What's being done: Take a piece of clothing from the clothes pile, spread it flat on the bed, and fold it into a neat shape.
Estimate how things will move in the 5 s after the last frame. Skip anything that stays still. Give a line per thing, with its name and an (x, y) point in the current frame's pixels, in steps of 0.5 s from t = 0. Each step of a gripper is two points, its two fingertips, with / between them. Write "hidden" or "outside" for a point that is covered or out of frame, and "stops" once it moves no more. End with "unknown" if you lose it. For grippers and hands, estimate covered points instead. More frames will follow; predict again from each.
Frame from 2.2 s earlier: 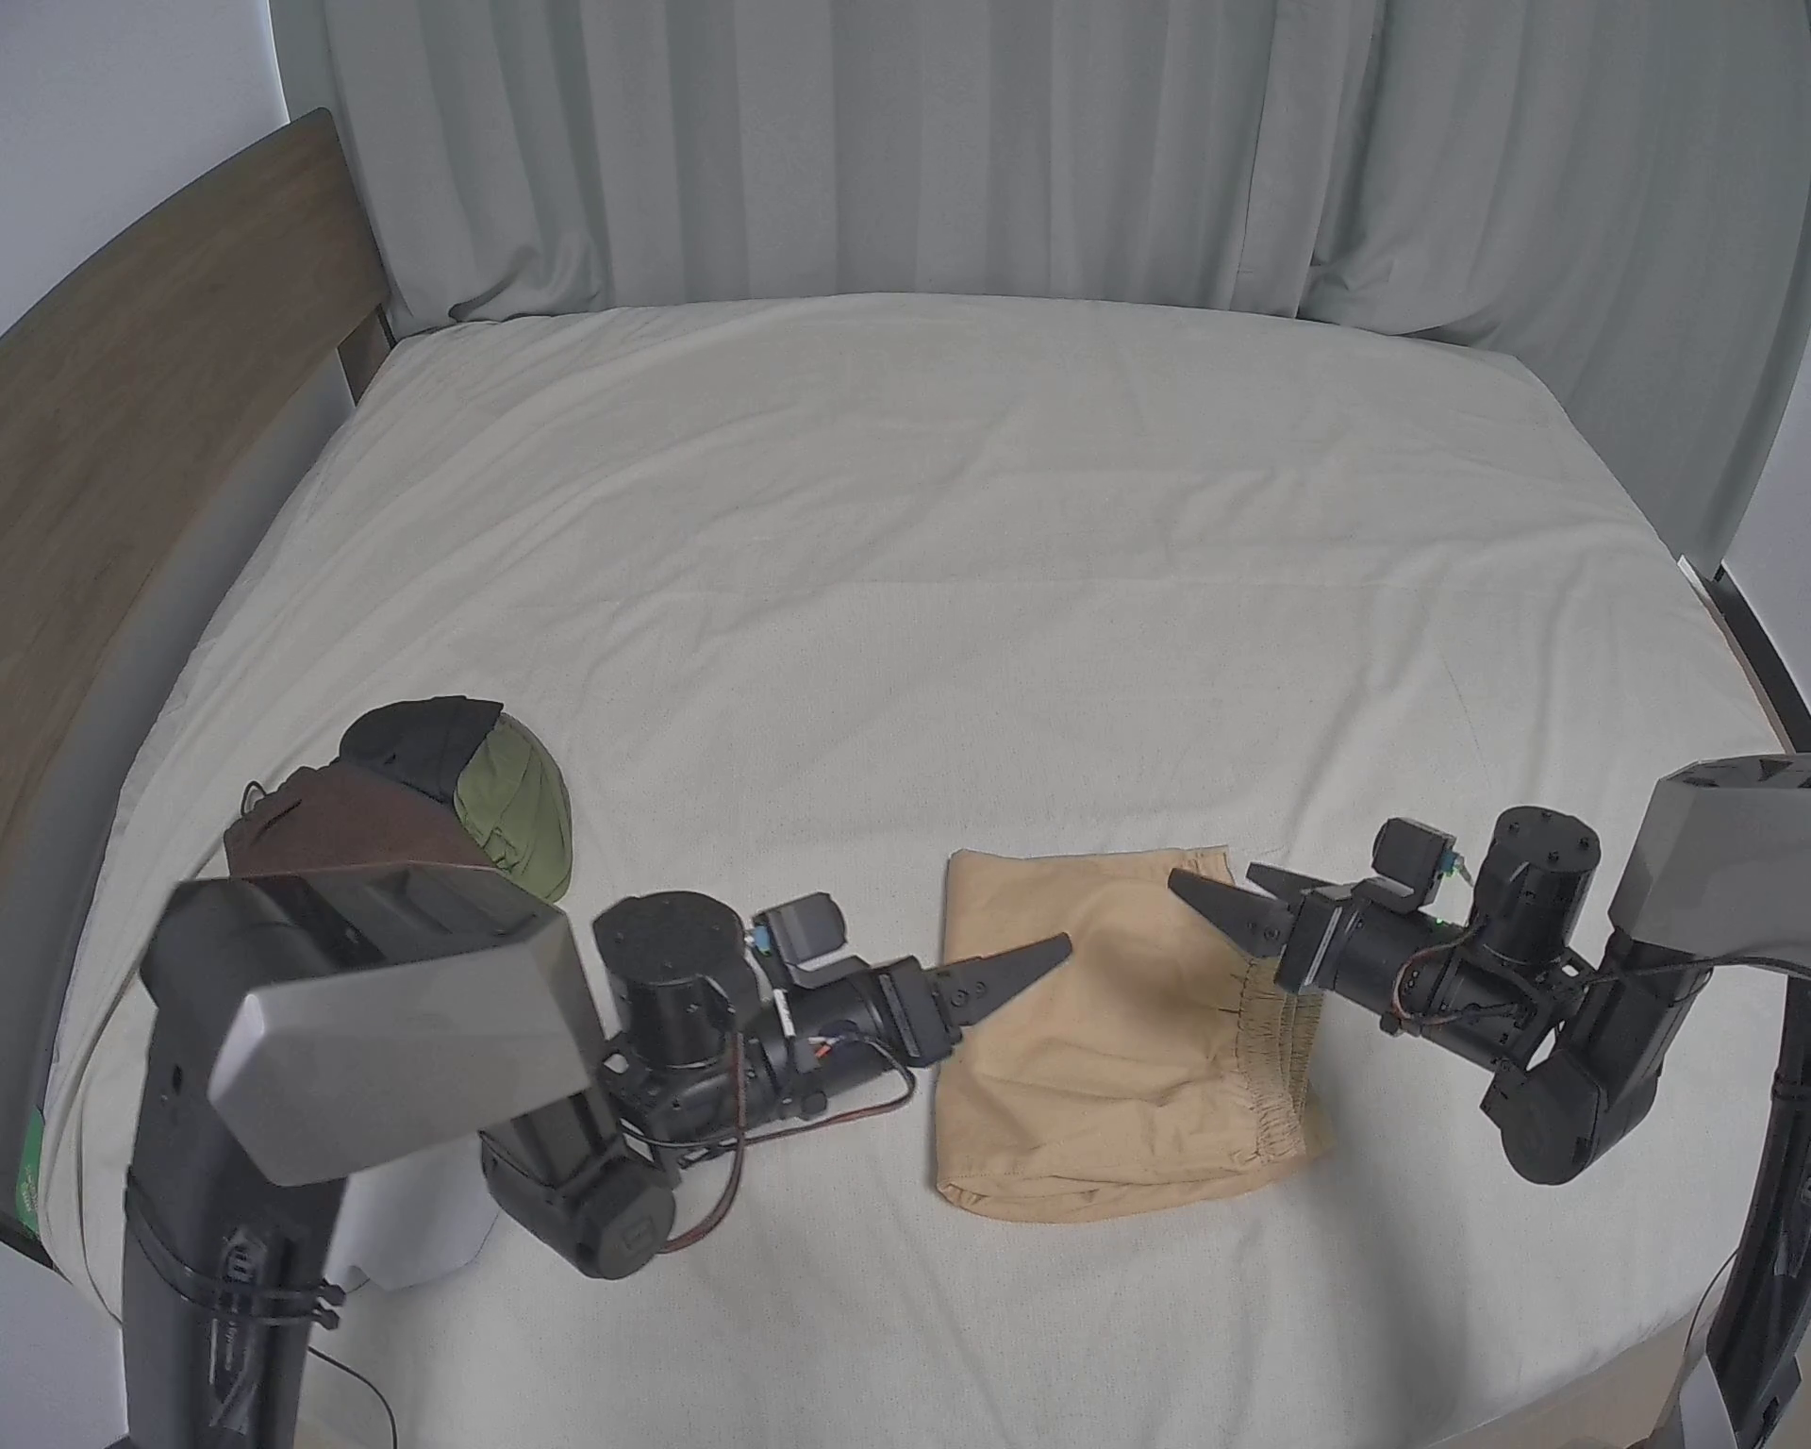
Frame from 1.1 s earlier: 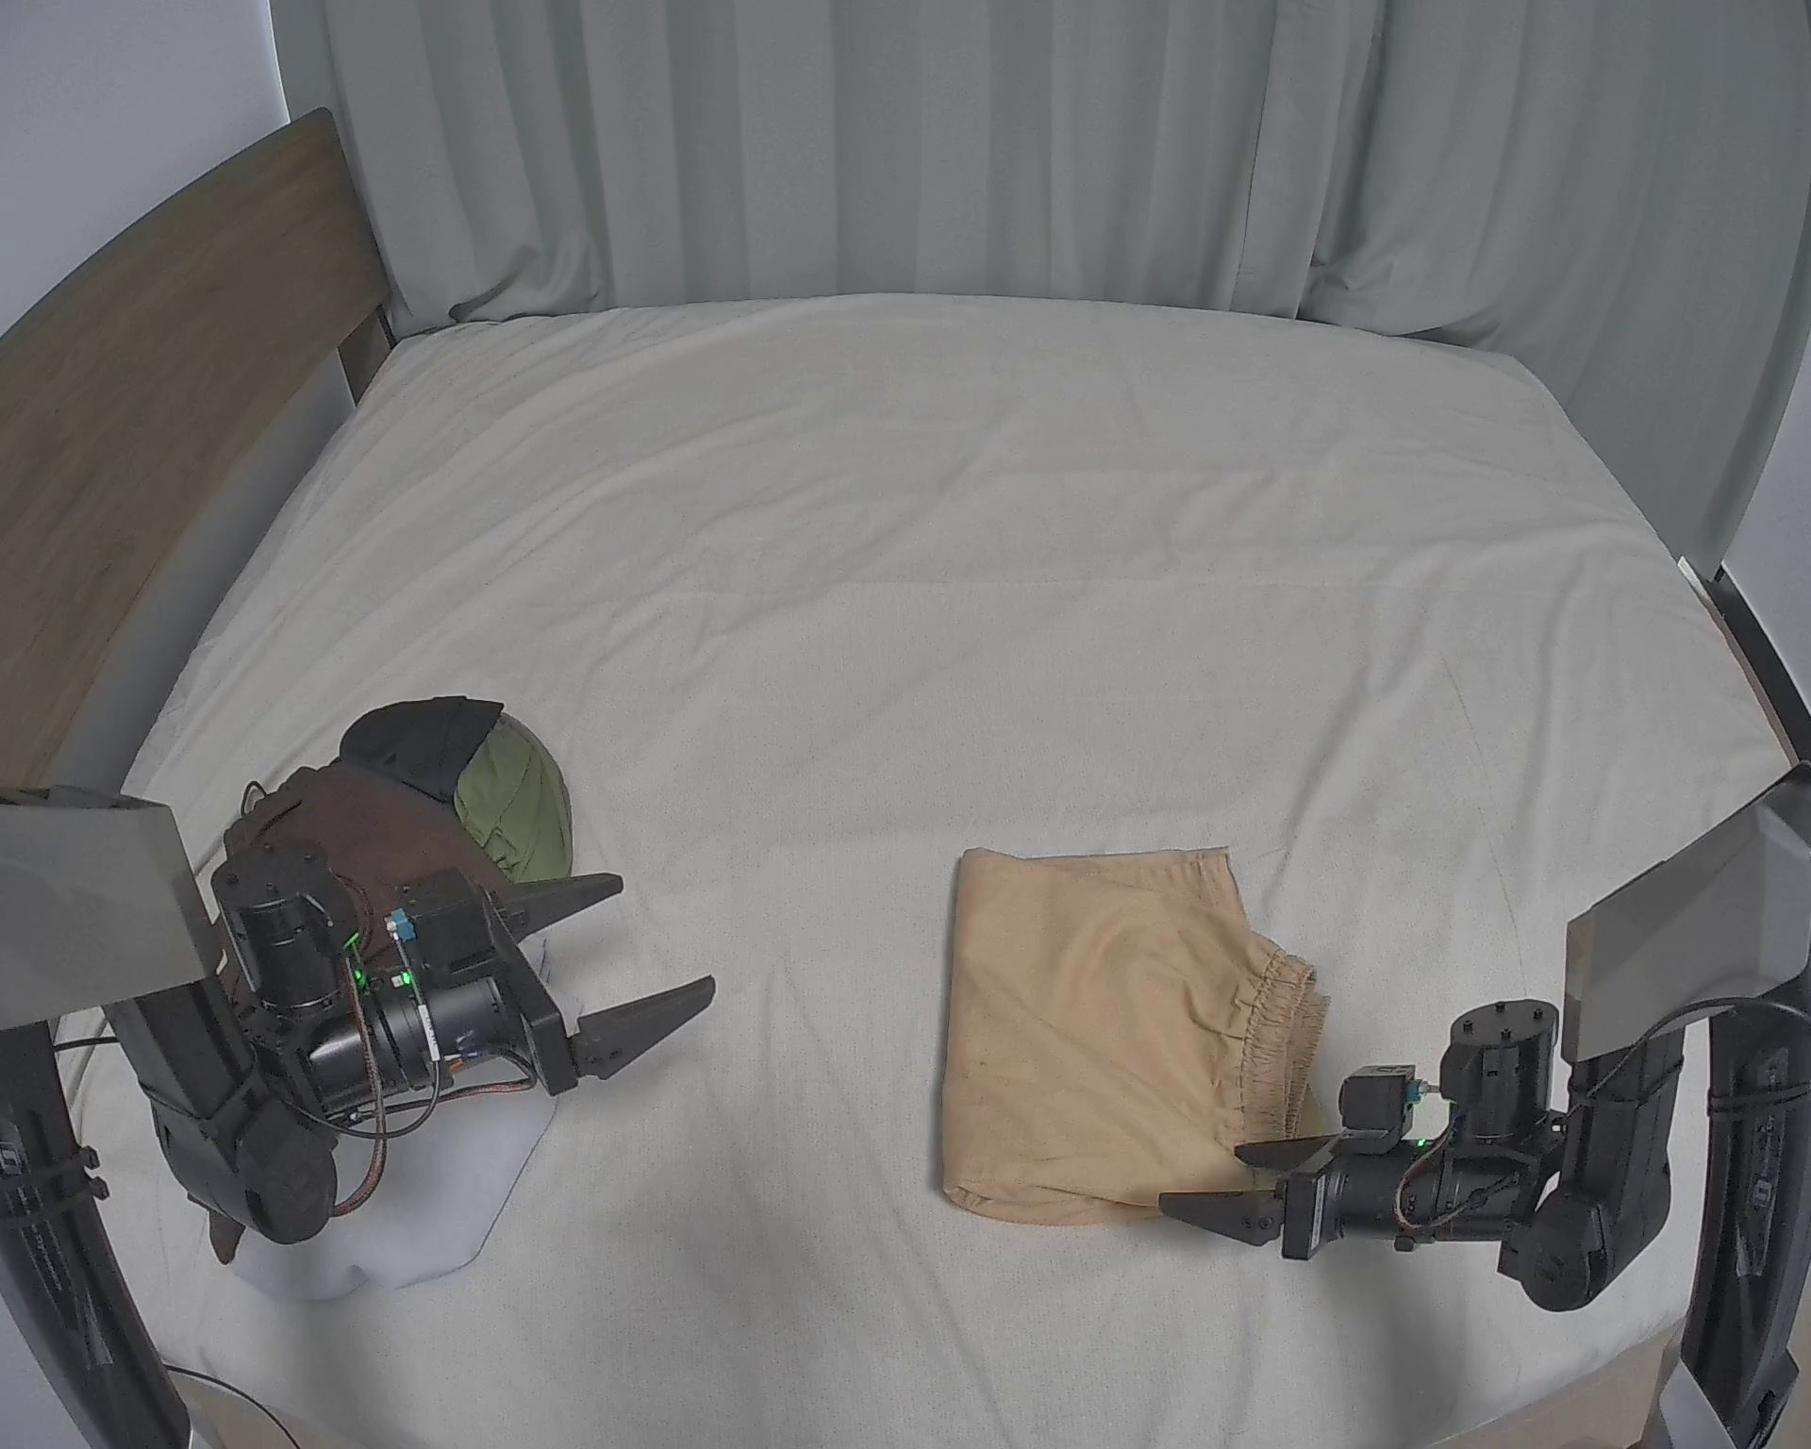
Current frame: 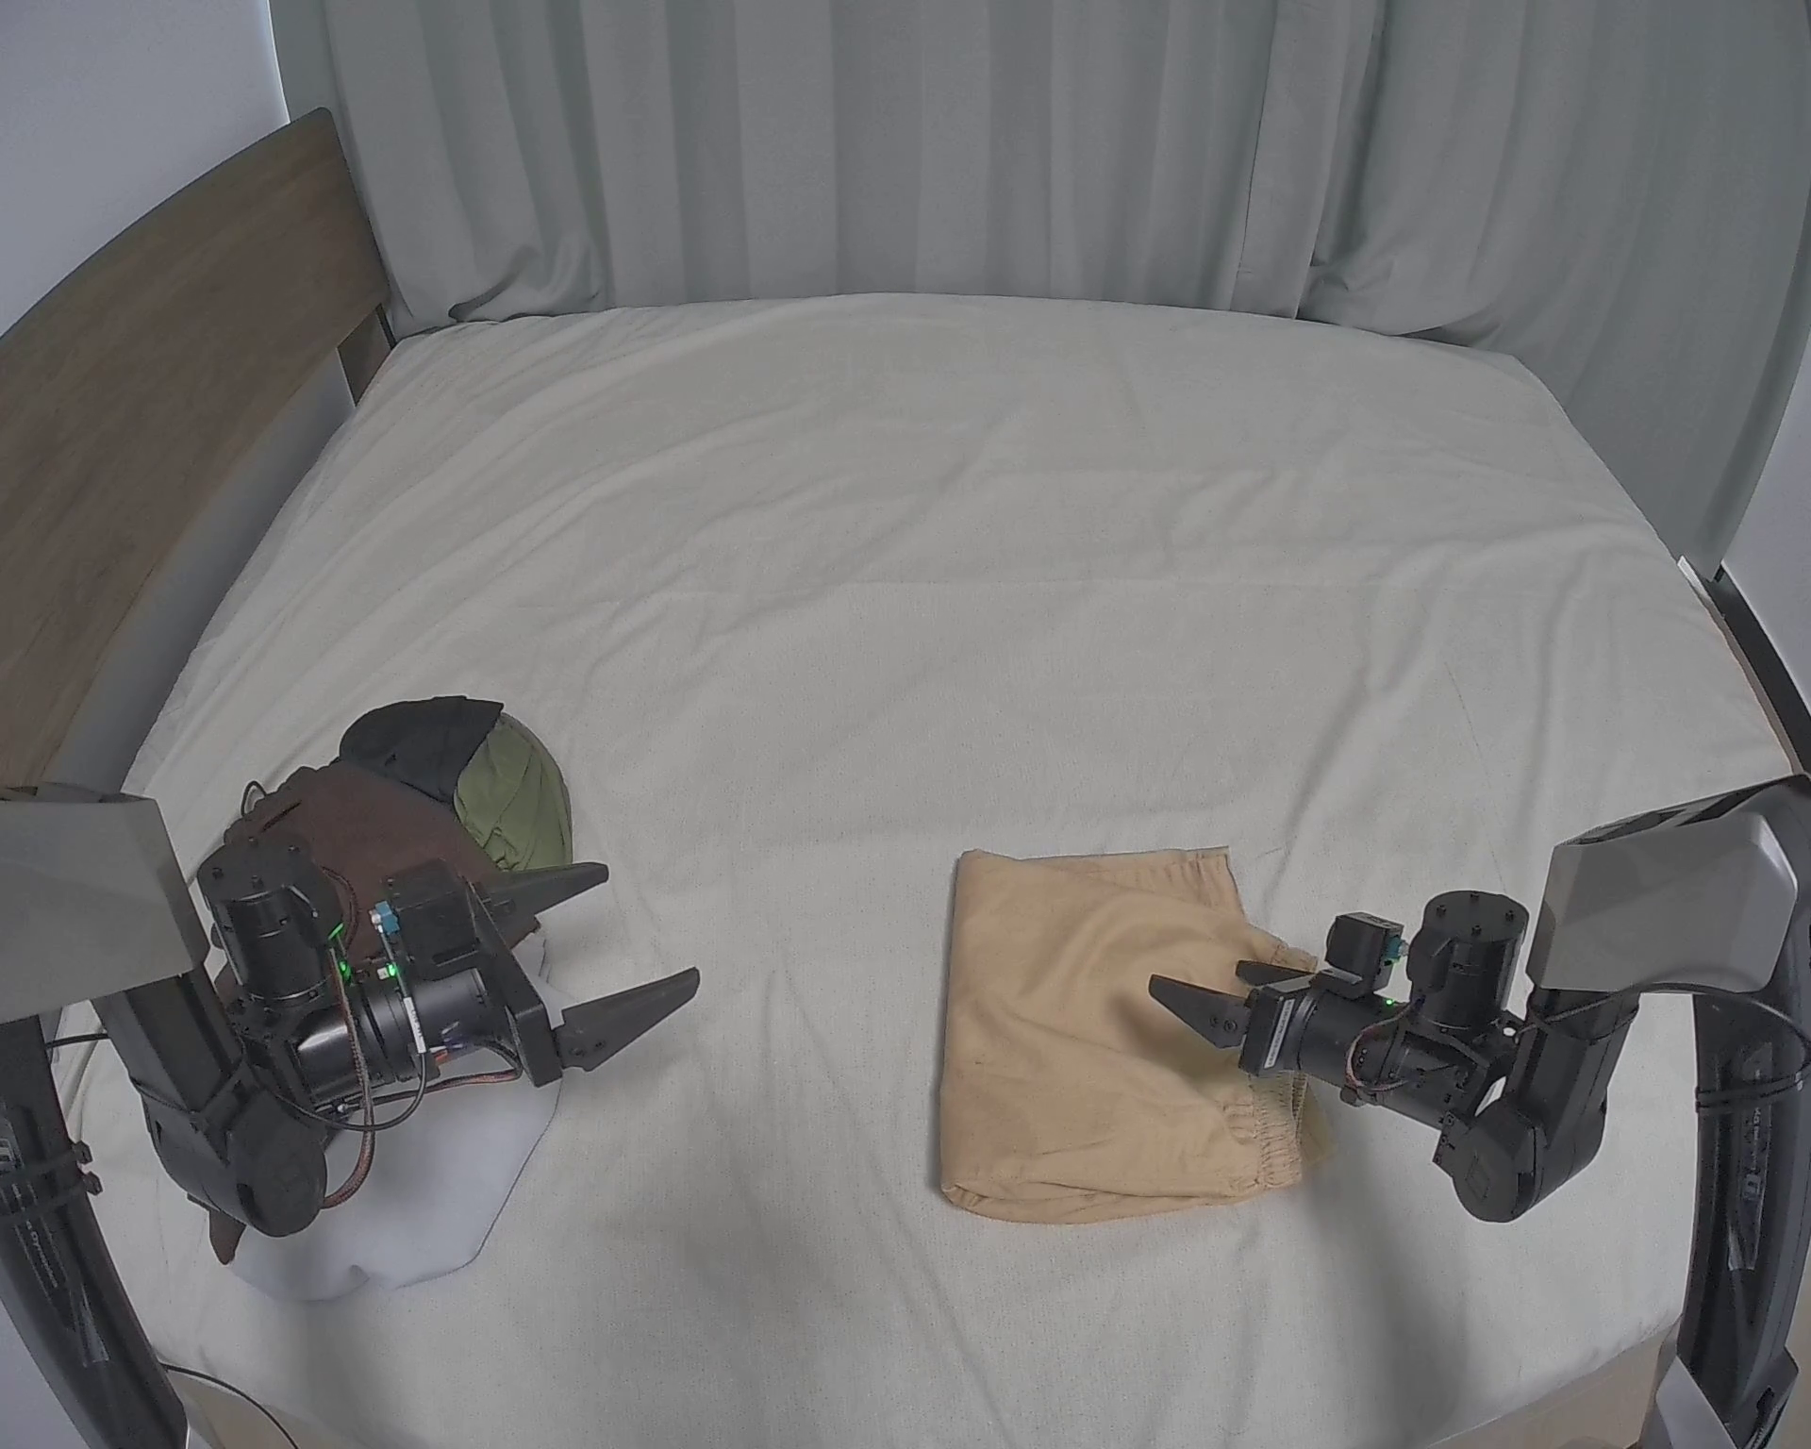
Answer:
folded khaki shorts: (1115, 1036) (1115, 1036) (1115, 1036) (1115, 1036) (1115, 1036) (1115, 1036) (1115, 1036) (1115, 1036) (1110, 1034) (1096, 1028) (1085, 1002)
robot's right gripper: (1156, 977)/(1241, 963) (1154, 981)/(1239, 967) (1172, 991)/(1253, 970) (1186, 1062)/(1265, 1019) (1212, 1142)/(1290, 1084) (1243, 1149)/(1321, 1111) (1241, 1134)/(1319, 1107) (1184, 1143)/(1264, 1124) (1208, 1131)/(1221, 1128) (1177, 1061)/(1187, 1055) (1170, 1005)/(1177, 997)

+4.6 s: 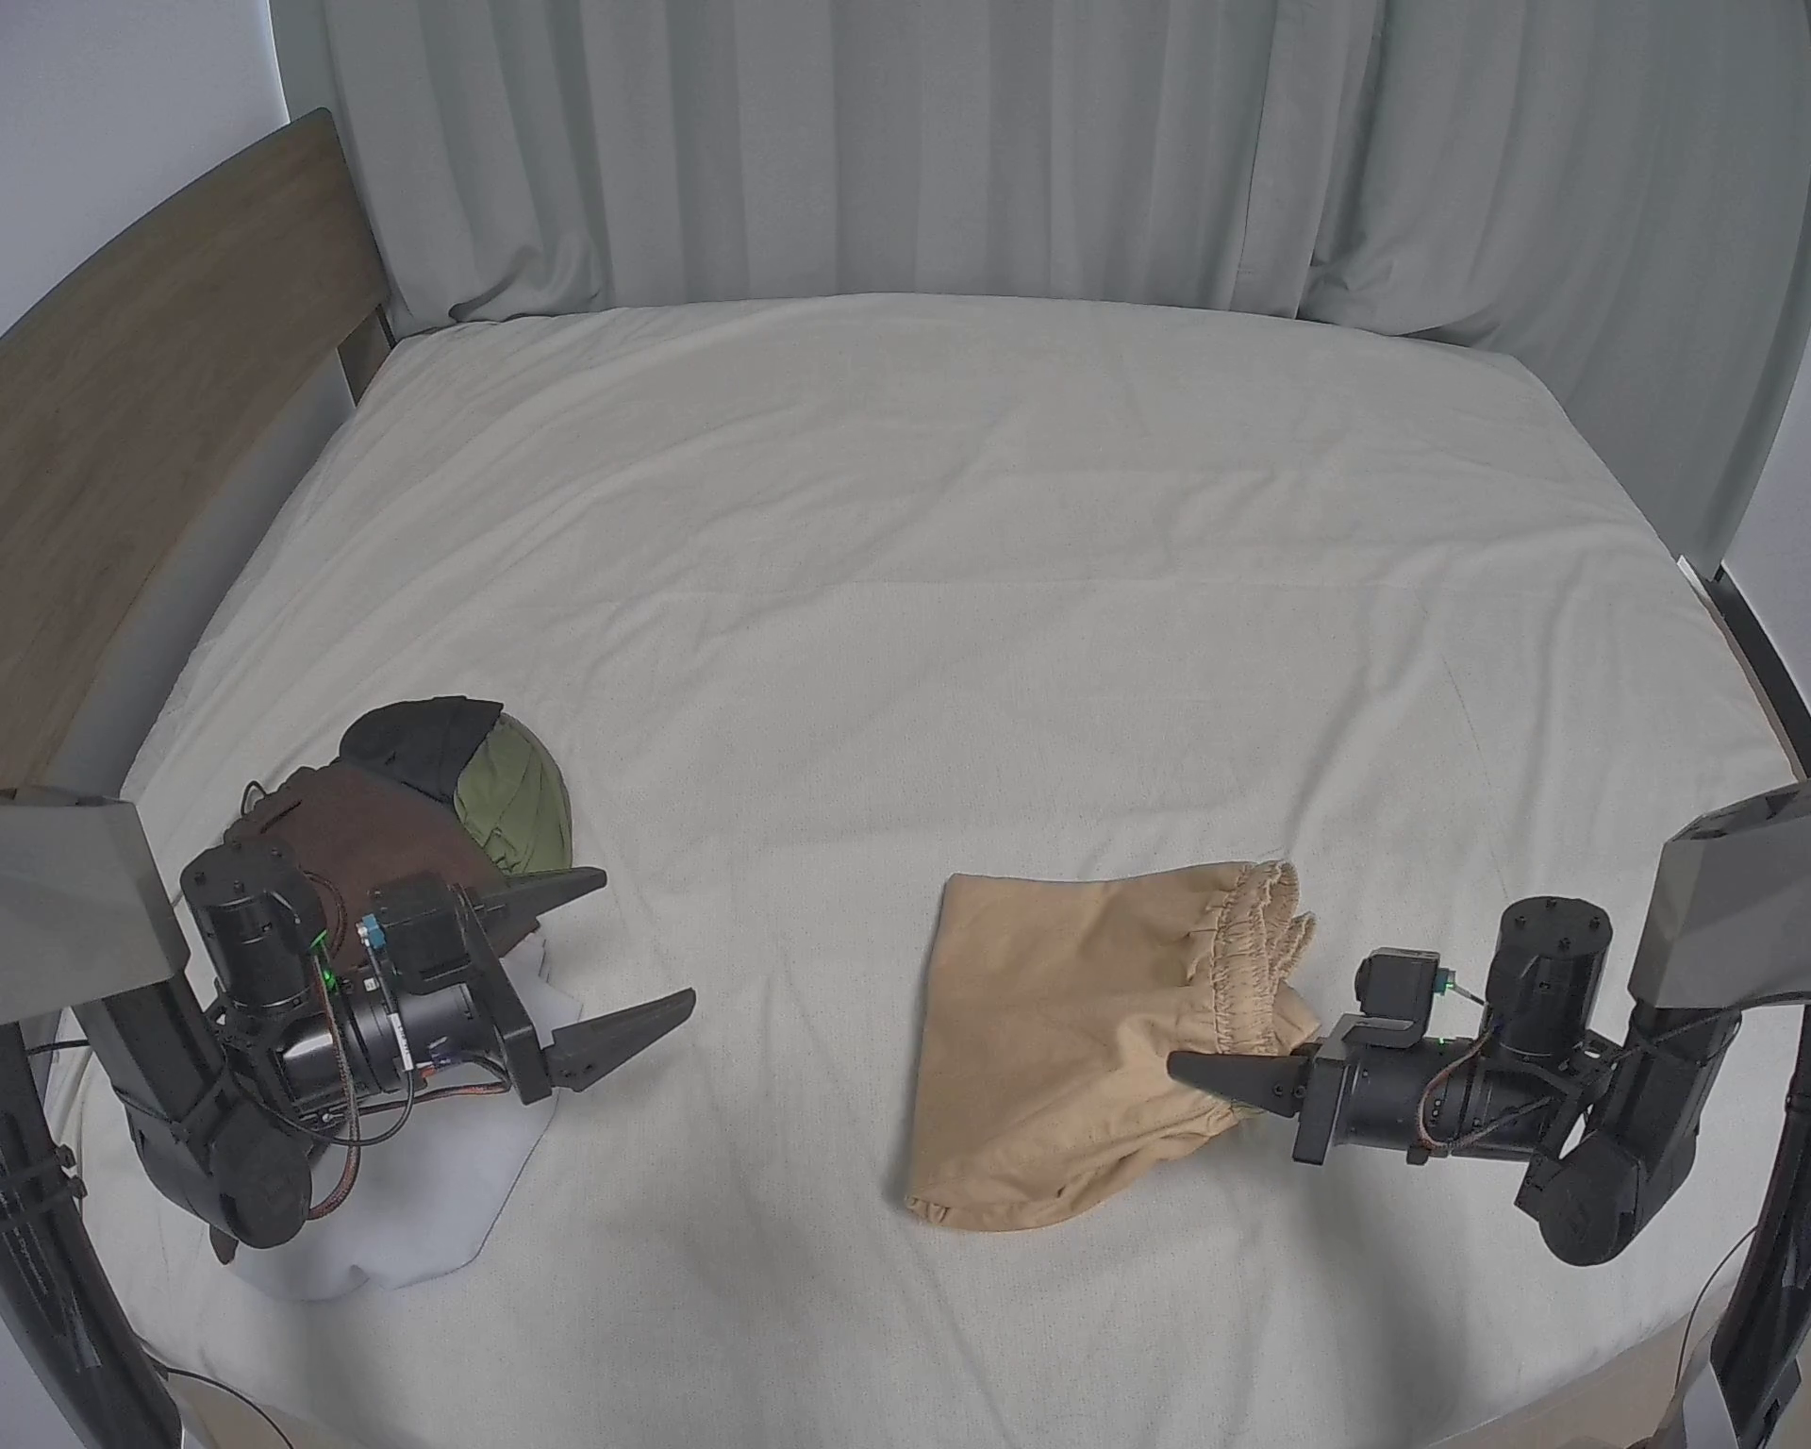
folded khaki shorts: (1092, 1027) (1084, 996) (1070, 877) (1022, 758) (1002, 711) (996, 661) (1006, 679) (1005, 776) (1005, 813) (1015, 829) (1019, 835)
robot's right gripper: (1174, 1056)/(1183, 1050) (1170, 982)/(1176, 973) (1158, 824)/(1162, 820) (1112, 682)/(1114, 683) (1058, 619)/(1062, 623) (1064, 561)/(1068, 566) (1082, 607)/(1087, 612) (1087, 751)/(1092, 755) (1089, 852)/(1096, 853) (1108, 882)/(1154, 895) (1166, 796)/(1209, 811)

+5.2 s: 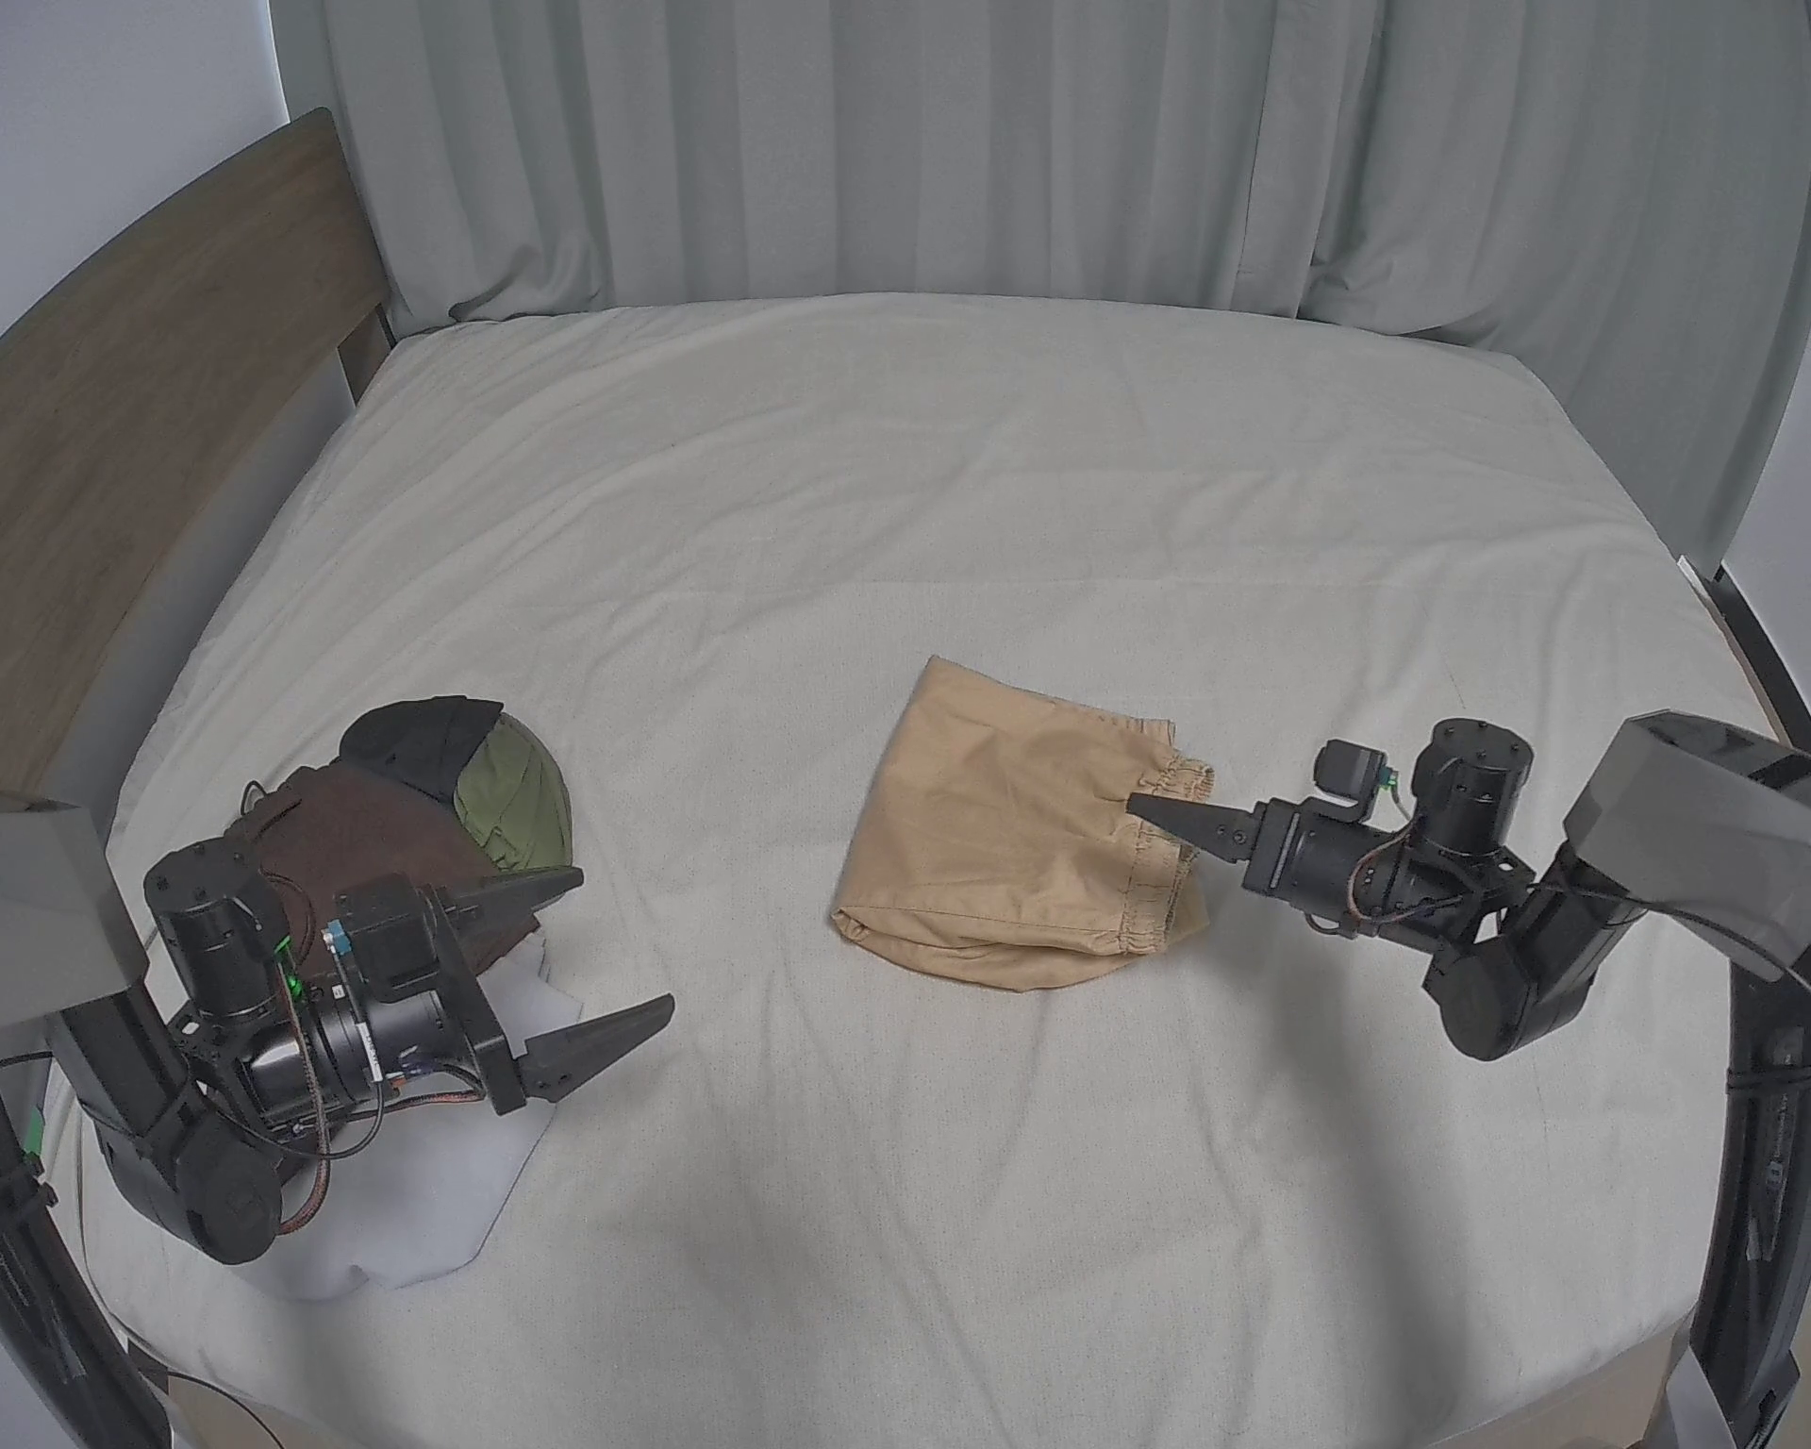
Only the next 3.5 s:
robot's left gripper: (582, 882)/(668, 1006) (584, 889)/(669, 1014) (632, 880)/(709, 1061) (435, 800)/(529, 1020) (231, 1010)/(320, 1221) (114, 1202)/(253, 1311) (78, 1213)/(205, 1281) (78, 1214)/(204, 1281)
robot's right gripper: (1135, 797)/(1184, 812) (1079, 849)/(1135, 857) (1233, 685)/(1290, 664) (1616, 731)/(1632, 661) (1737, 1068)/(1790, 943) (1684, 1224)/(1784, 1148) (1698, 1221)/(1795, 1148) (1699, 1221)/(1795, 1148)

